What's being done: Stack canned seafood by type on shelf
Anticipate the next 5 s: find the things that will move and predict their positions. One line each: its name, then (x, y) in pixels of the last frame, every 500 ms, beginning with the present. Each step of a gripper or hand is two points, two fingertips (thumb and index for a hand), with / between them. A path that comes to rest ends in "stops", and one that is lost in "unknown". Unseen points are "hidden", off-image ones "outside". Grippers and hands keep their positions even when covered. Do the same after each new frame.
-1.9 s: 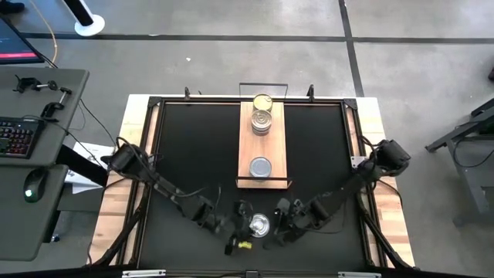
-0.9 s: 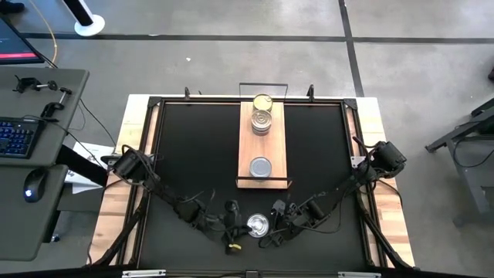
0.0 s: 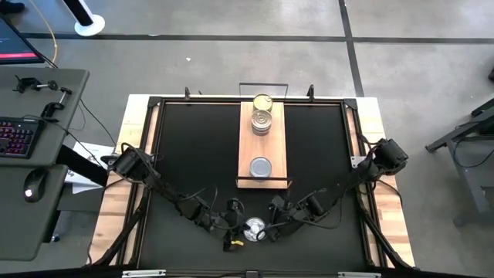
red-labeled seafood can: (255, 229) (253, 229) (251, 229) (251, 229) (251, 229) (250, 229) (246, 229) (240, 233) (239, 239) hidden hidden
left gripper: (251, 226)/(250, 229) (248, 227)/(247, 230) (244, 226)/(243, 229) (243, 222)/(242, 224) (243, 223)/(242, 225) (244, 223)/(243, 226) (242, 224)/(241, 226) (235, 223)/(235, 225) (229, 223)/(229, 225) (225, 225)/(225, 227) (221, 227)/(221, 229)
right gripper: (262, 233)/(263, 236) (261, 234)/(262, 236) (260, 234)/(262, 236) (261, 233)/(262, 235) (260, 231)/(262, 234) (257, 230)/(259, 232) (252, 228)/(254, 231) (247, 228)/(251, 234) (245, 228)/(254, 239) (241, 225)/(253, 239) (238, 222)/(252, 239)

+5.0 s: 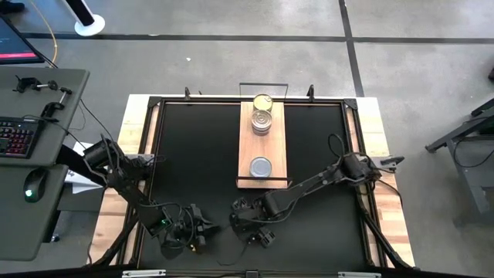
red-labeled seafood can: hidden hidden (235, 169) (285, 148) (292, 143) (280, 141) (271, 144) (261, 144) stops
left gripper: (221, 227)/(221, 229) (224, 224)/(224, 226) (208, 203)/(208, 205) (208, 202)/(208, 203) (216, 188)/(216, 190) (223, 174)/(223, 176) (226, 170)/(226, 172) (227, 175)/(227, 176) stops
right gripper: (238, 222)/(252, 239) (238, 220)/(249, 234) (233, 164)/(239, 177) (282, 143)/(286, 155) (290, 137)/(293, 150) (278, 136)/(281, 148) (267, 139)/(271, 151) (259, 139)/(263, 150) (259, 137)/(263, 150) (258, 137)/(262, 150) (255, 140)/(261, 151)

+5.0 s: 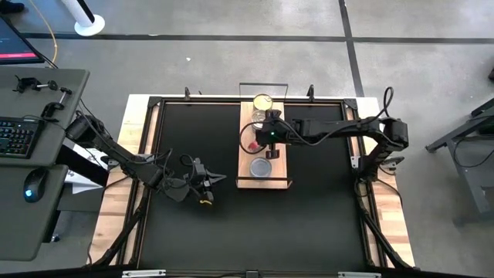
red-labeled seafood can: (257, 145) (254, 154) (252, 155) (252, 156) (252, 155) (251, 154) (250, 153) (250, 153) (250, 156) stops
left gripper: (227, 175)/(227, 177) (227, 175)/(227, 177) (228, 163)/(228, 165) (237, 148)/(237, 150) (242, 153)/(242, 155) (243, 151)/(243, 154) (244, 149)/(244, 151) (244, 148)/(244, 151) (244, 148)/(244, 151) (243, 150)/(243, 152) (242, 152)/(242, 154)
right gripper: (255, 140)/(261, 151) (252, 148)/(259, 158) (252, 149)/(257, 160) stops

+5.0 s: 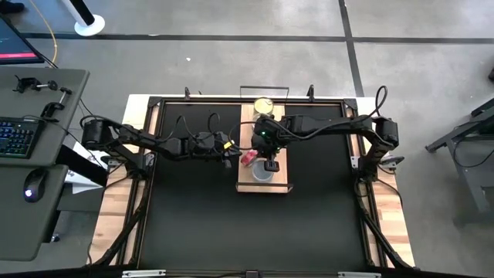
red-labeled seafood can: (249, 157) (249, 158) (250, 157) (253, 153) (249, 153) (245, 153) (247, 154) (251, 154) (256, 154) (260, 153) (261, 152)
left gripper: (242, 152)/(242, 154) (243, 150)/(243, 152) (246, 151)/(246, 154) (252, 148)/(252, 150) (256, 149)/(256, 151) (240, 151)/(240, 154) (233, 152)/(233, 154) (239, 151)/(239, 153) (246, 150)/(246, 153) (249, 150)/(249, 152) (244, 153)/(244, 155)
right gripper: (249, 150)/(257, 158) (246, 151)/(255, 157) (246, 152)/(256, 155) (249, 150)/(260, 152) (250, 146)/(266, 150) (271, 138)/(289, 143) (295, 133)/(310, 140) (313, 132)/(323, 141) (328, 131)/(335, 141) (333, 132)/(339, 142) (340, 137)/(343, 144)

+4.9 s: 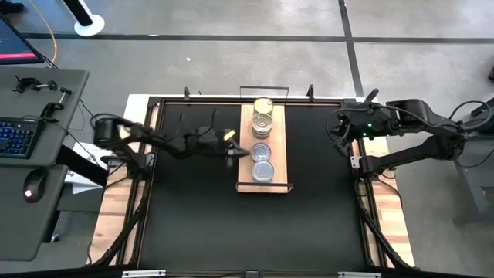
left gripper: (250, 152)/(250, 154) (221, 156)/(221, 158) (208, 158)/(208, 160) (198, 160)/(198, 162) stops
right gripper: (340, 137)/(343, 144) (340, 139)/(343, 144) (336, 144)/(338, 148) (331, 149)/(332, 153) (319, 151)/(319, 153) (314, 155)/(314, 158) (314, 161)/(314, 163) (312, 162)/(312, 165) (309, 161)/(309, 163) stops

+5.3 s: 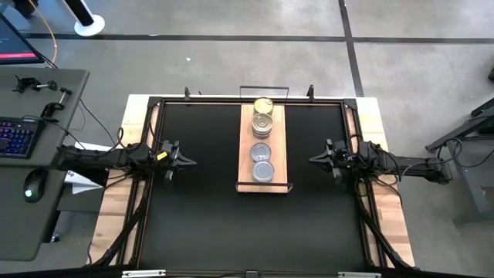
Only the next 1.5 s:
human hand: outside (13, 205)/(26, 191) (17, 197)/(28, 181) (20, 191)/(29, 176)

